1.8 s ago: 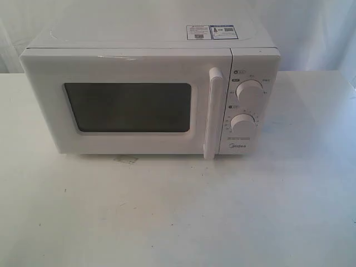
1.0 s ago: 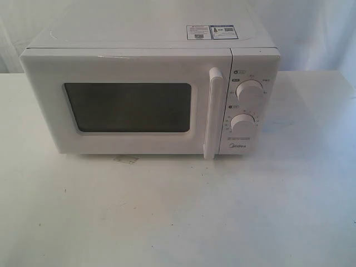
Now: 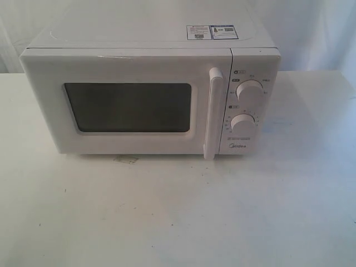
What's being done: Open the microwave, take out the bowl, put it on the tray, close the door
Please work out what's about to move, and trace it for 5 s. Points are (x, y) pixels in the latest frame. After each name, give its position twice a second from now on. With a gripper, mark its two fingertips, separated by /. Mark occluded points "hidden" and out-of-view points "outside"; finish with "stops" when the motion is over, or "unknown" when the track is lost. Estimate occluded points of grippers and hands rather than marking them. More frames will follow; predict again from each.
robot's right gripper: outside outside (341, 95)/(341, 95) (304, 125)/(304, 125) (249, 170)/(249, 170) (239, 173)/(239, 173) (231, 153)/(231, 153) (227, 139)/(231, 134) (218, 118)/(230, 98) (211, 108)/(229, 91) (197, 109)/(216, 92)

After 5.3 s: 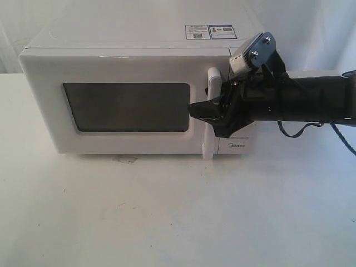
white microwave door: (130, 103) (129, 108) (129, 112) (128, 115) (129, 113) (128, 114) (127, 116) (126, 119) (118, 132) (86, 151) (31, 167)
robot's right gripper: (187, 115)/(204, 98) (188, 114)/(204, 98) (188, 125)/(203, 105) (189, 131)/(191, 126) (190, 128)/(193, 122) (201, 146)/(211, 127) (247, 87)/(263, 76) (242, 79)/(242, 79) (210, 114)/(210, 114) (169, 148)/(169, 148) (154, 177)/(154, 177)

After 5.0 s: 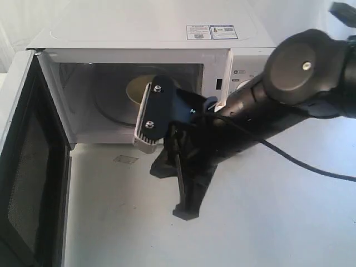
robot's right gripper: (154, 177)/(154, 177) (154, 144)/(154, 144) (139, 130)/(139, 130) (144, 133)/(145, 107) (141, 129)/(143, 106) (146, 124)/(150, 101) (140, 129)/(143, 106) (142, 120)/(146, 99) (147, 109)/(148, 107) (128, 112)/(129, 110) (143, 157)/(144, 155)

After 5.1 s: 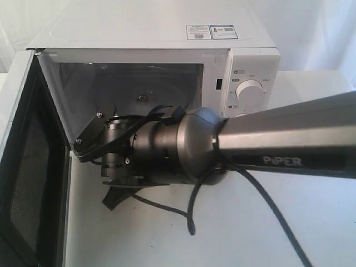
cream bowl: hidden hidden (301, 212) (285, 228) (295, 227) (286, 229) (275, 233) (274, 233) hidden (274, 233) (274, 233)
robot's right gripper: (147, 166)/(148, 164) (202, 207)/(203, 205) (274, 234)/(276, 232) (263, 247)/(264, 246) (273, 248)/(275, 246) (266, 247)/(268, 246) (239, 257)/(252, 245) (226, 264)/(247, 242) (230, 208)/(257, 190) (317, 154)/(319, 153) (339, 9)/(339, 9)

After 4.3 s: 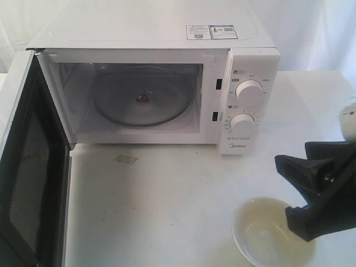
white microwave door: (31, 167) (31, 167) (31, 167) (31, 167) (31, 167) (69, 153) (117, 136) (131, 103) stops
robot's left gripper: outside outside outside outside outside outside (53, 134)/(54, 135) (22, 169)/(23, 172) outside stops
robot's right gripper: (275, 167)/(304, 152) (295, 97)/(295, 96) outside outside (330, 43)/(330, 43) (343, 61)/(343, 61) (306, 38)/(306, 38) (212, 67)/(212, 67) (184, 62)/(184, 61) (208, 72)/(208, 72) (245, 108)/(245, 108)

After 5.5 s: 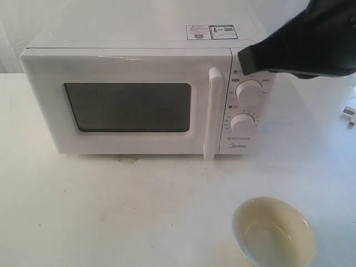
robot's right gripper: (269, 60)/(270, 60) (316, 106)/(316, 106) outside outside outside outside outside stops

